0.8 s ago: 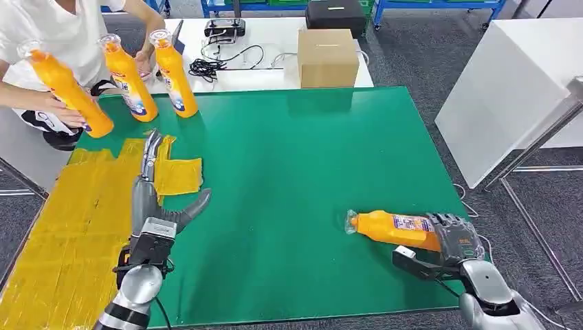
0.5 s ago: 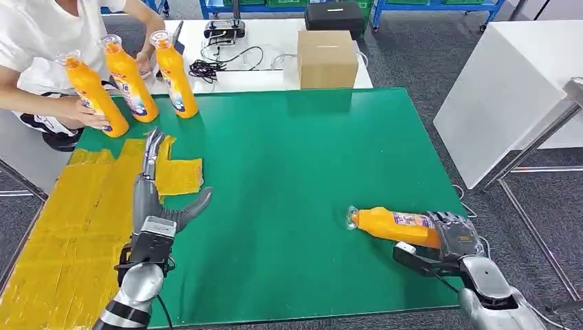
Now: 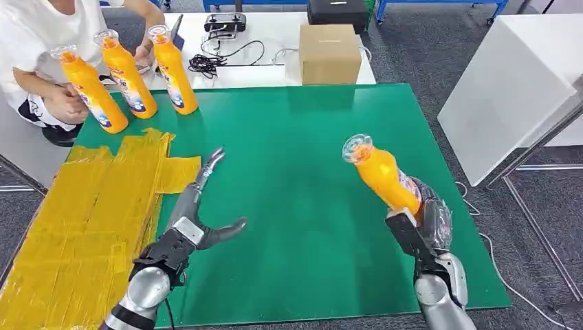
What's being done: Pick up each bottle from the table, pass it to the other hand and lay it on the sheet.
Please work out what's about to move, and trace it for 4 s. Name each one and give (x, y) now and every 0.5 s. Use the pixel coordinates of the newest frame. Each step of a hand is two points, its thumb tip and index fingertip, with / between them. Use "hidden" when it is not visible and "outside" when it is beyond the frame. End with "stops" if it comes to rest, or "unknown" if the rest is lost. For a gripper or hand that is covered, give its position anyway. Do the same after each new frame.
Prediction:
orange juice bottle: (388, 180) (383, 149) (287, 171) (247, 185) (233, 185) (226, 183) (178, 158) (148, 162) (137, 188)
left robot hand: (245, 220)/(222, 149) (275, 239)/(273, 162) (272, 219)/(267, 143) (264, 208)/(251, 139) (253, 203)/(235, 146) (244, 191)/(226, 147) (205, 166)/(170, 129) (179, 169)/(159, 129) (174, 185)/(158, 155)
right robot hand: (390, 209)/(410, 179) (368, 181)/(401, 155) (282, 209)/(309, 176) (247, 232)/(270, 192) (231, 236)/(256, 199) (241, 232)/(255, 191) (291, 218)/(332, 161) (315, 211)/(365, 155) (317, 206)/(366, 149)
human hand on the left: (76, 89)/(87, 108) (79, 88)/(88, 107) (80, 88)/(88, 107) (88, 84)/(97, 100) (107, 73)/(118, 83) (107, 69)/(117, 79) (109, 73)/(119, 80) stops
human hand on the right: (136, 60)/(143, 69) (135, 59)/(142, 69) (134, 60)/(140, 71) (134, 59)/(140, 70) (133, 58)/(139, 70) (133, 58)/(140, 70) (135, 56)/(146, 64) (133, 53)/(145, 60) (126, 54)/(133, 62)

